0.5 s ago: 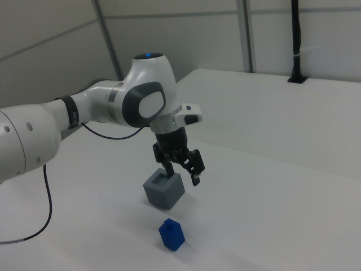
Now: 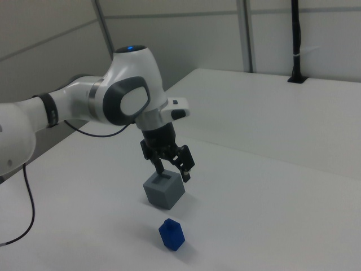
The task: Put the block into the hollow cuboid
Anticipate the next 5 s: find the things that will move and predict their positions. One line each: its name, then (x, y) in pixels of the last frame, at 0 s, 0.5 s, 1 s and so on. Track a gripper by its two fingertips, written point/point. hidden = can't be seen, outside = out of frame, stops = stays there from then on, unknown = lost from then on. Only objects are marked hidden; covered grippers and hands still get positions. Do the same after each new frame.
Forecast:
blue block: (171, 234) (172, 234) (173, 234) (173, 234) (170, 203) (167, 173) (163, 158) (161, 163) (158, 169) stops
gripper: (187, 180)/(163, 172) (181, 209)/(157, 202) (181, 231)/(157, 223) (177, 235)/(164, 231) (180, 197)/(167, 193) (179, 163)/(167, 158) (163, 160)/(152, 155) (159, 171)/(148, 166) (159, 175)/(148, 170) stops

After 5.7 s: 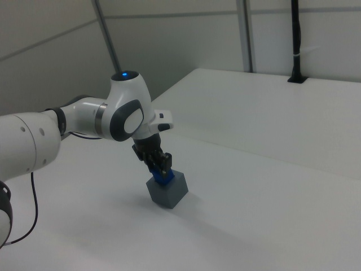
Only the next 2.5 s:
gripper: (165, 176)/(154, 171) (168, 170)/(149, 162) (175, 167)/(153, 161) (184, 169)/(162, 162) (182, 171)/(159, 165) (184, 173)/(161, 167)

